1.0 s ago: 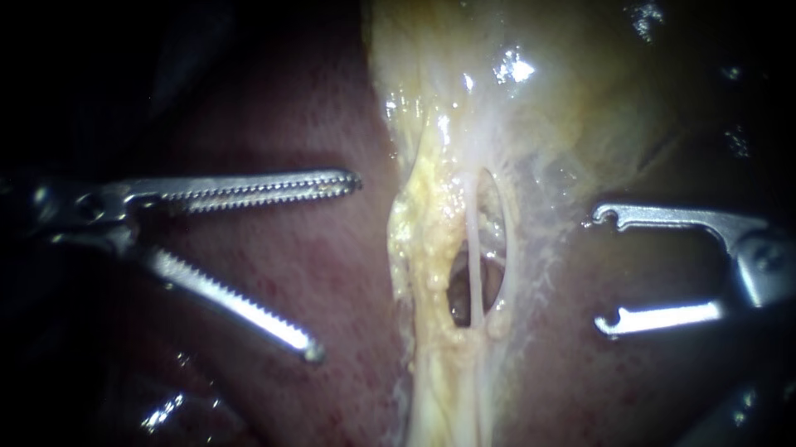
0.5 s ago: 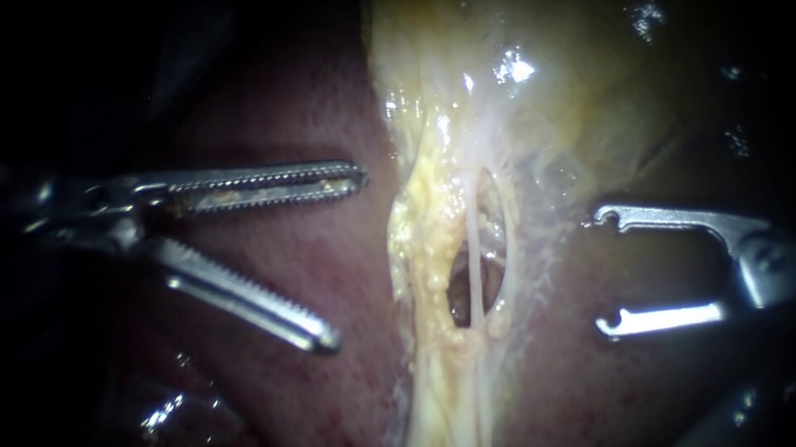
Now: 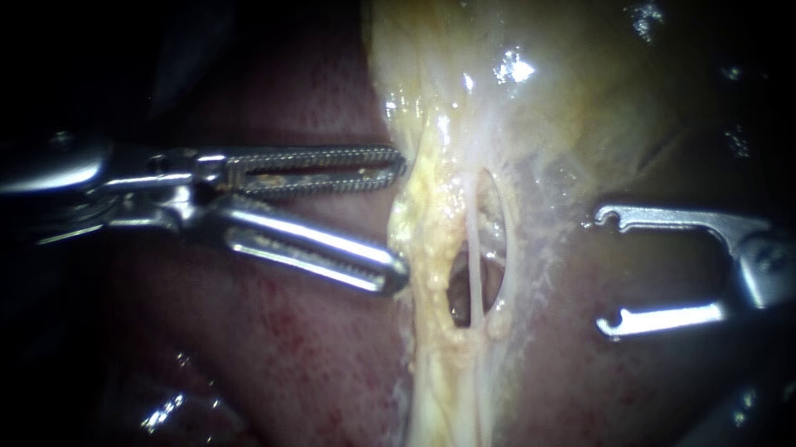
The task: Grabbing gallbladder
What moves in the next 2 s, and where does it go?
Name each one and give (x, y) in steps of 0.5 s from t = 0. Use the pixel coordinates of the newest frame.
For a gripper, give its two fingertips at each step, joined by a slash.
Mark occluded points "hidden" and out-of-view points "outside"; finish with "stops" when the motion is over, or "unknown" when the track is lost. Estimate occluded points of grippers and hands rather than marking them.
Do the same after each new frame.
left gripper: (404, 165)/(405, 278) (416, 153)/(427, 229) (419, 158)/(430, 205) (429, 172)/(440, 192) (427, 175)/(435, 186)

